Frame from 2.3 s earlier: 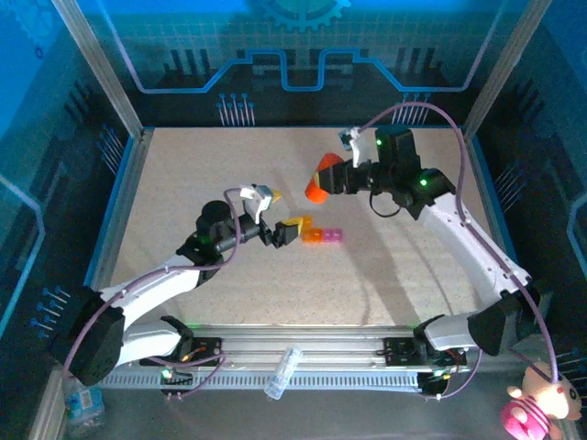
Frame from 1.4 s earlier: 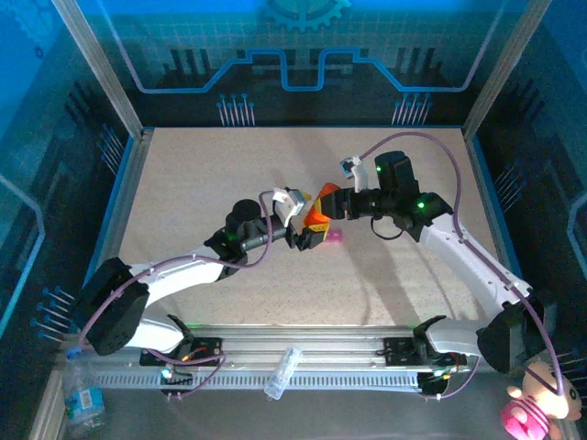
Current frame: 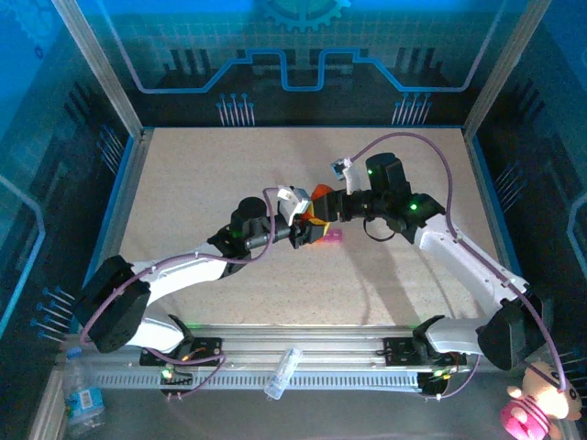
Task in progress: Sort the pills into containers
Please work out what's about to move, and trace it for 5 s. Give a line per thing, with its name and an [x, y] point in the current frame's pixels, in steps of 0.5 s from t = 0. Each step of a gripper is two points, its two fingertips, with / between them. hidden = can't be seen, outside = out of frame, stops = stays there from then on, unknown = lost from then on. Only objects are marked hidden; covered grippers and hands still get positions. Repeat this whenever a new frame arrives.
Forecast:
orange pill bottle: [313, 211] [311, 210] [308, 207] [305, 207] [302, 208] [301, 208] [302, 209] [302, 210] [303, 212] [299, 208] [298, 205]
orange bottle cap: [323, 193] [320, 191] [316, 189] [313, 189] [310, 190] [309, 191] [310, 191] [311, 193] [313, 195] [310, 192] [309, 190]
robot's left gripper: [318, 207]/[327, 220] [316, 207]/[326, 219] [311, 203]/[322, 215] [305, 202]/[317, 214] [302, 205]/[314, 216] [302, 205]/[314, 217] [303, 206]/[315, 218] [302, 209]/[314, 221] [304, 208]/[315, 219] [305, 209]/[315, 220] [298, 203]/[310, 213]
robot's right gripper: [310, 207]/[320, 204] [308, 207]/[322, 203] [312, 197]/[330, 194] [331, 182]/[355, 183] [321, 183]/[341, 188] [305, 189]/[325, 192] [300, 190]/[315, 193] [303, 193]/[312, 196] [308, 192]/[316, 195] [309, 192]/[320, 196] [337, 181]/[353, 188]

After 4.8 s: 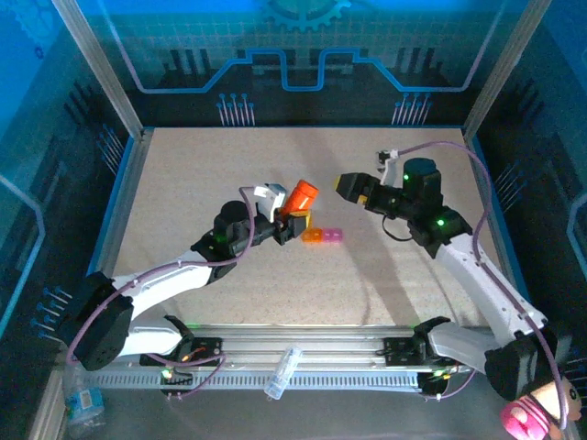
robot's right gripper: [335, 182]/[350, 189] [320, 184]/[337, 190] [308, 188]/[320, 193] [315, 191]/[321, 190] [324, 178]/[337, 184] [305, 182]/[321, 191] [310, 188]/[318, 189] [320, 179]/[332, 183] [312, 174]/[329, 186] [308, 183]/[316, 188] [310, 184]/[316, 184]

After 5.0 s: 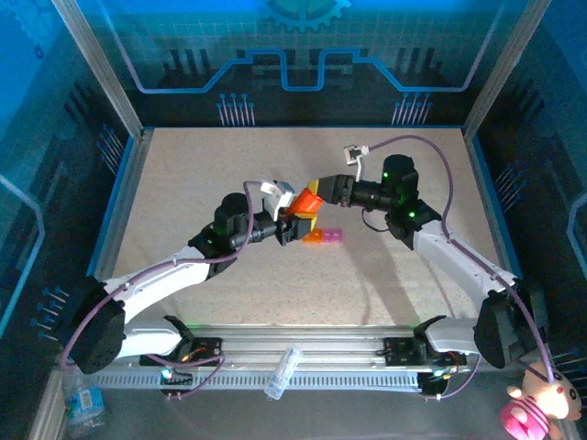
robot's right gripper: [310, 184]/[316, 184] [332, 170]/[346, 178] [330, 174]/[346, 187] [312, 181]/[329, 193] [311, 184]/[320, 190] [313, 186]/[320, 186] [325, 177]/[339, 182] [326, 168]/[342, 182] [312, 182]/[323, 189] [317, 185]/[325, 188] [319, 180]/[329, 179]

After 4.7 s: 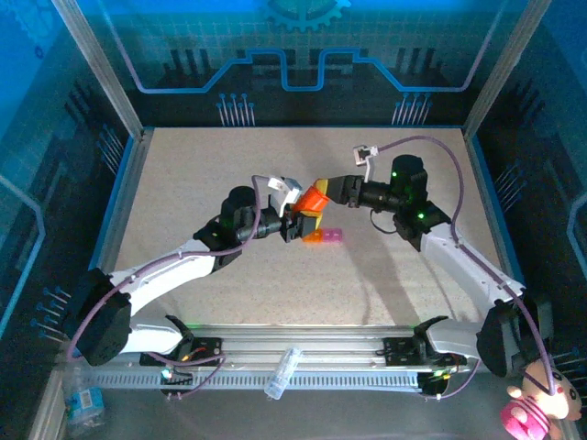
orange bottle cap: [321, 189] [322, 190] [324, 192] [325, 193] [327, 192] [326, 192] [325, 191] [328, 195] [328, 197] [332, 193] [343, 180]
robot's right gripper: [320, 184]/[325, 183] [329, 174]/[342, 179] [320, 179]/[337, 192] [318, 185]/[327, 191] [324, 187]/[329, 187] [324, 180]/[333, 180] [338, 171]/[354, 184] [317, 182]/[334, 193] [321, 189]/[331, 196] [326, 185]/[333, 187] [336, 174]/[341, 173]

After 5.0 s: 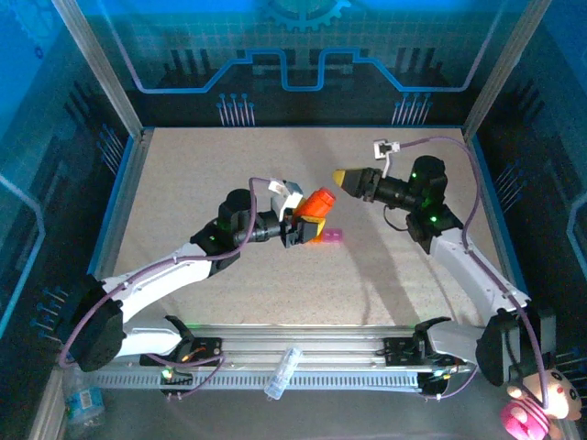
orange pill bottle: [314, 208] [308, 207] [304, 207] [303, 207] [302, 207] [302, 207] [299, 209] [298, 215] [298, 220] [297, 225] [296, 227]
orange bottle cap: [343, 180] [371, 207] [388, 228] [390, 238] stops
robot's left gripper: [315, 208]/[323, 221] [309, 208]/[318, 220] [305, 207]/[314, 219] [303, 208]/[313, 220] [302, 208]/[312, 220] [302, 208]/[312, 220] [300, 209]/[310, 221] [295, 216]/[307, 225] [293, 223]/[305, 232] [293, 227]/[305, 235] [291, 229]/[303, 237]
robot's right gripper: [336, 174]/[341, 173] [374, 197]/[387, 201] [387, 226]/[401, 230] [385, 233]/[401, 238] [384, 233]/[401, 238] [383, 233]/[402, 239] [377, 215]/[398, 222] [335, 221]/[356, 221] [330, 229]/[350, 229] [328, 228]/[346, 228] [327, 232]/[344, 232]

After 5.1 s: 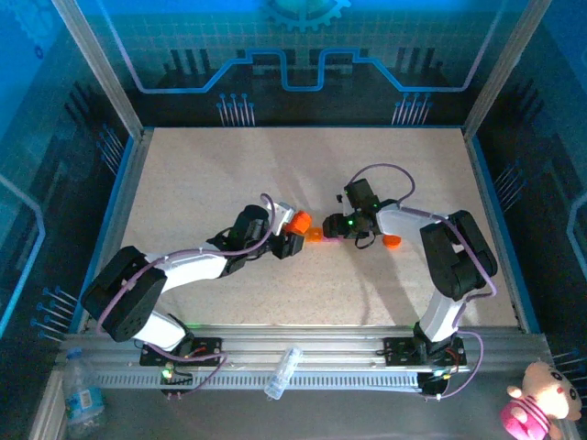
robot's left gripper: [290, 231]/[302, 238] [289, 237]/[301, 243] [291, 240]/[303, 245] stops

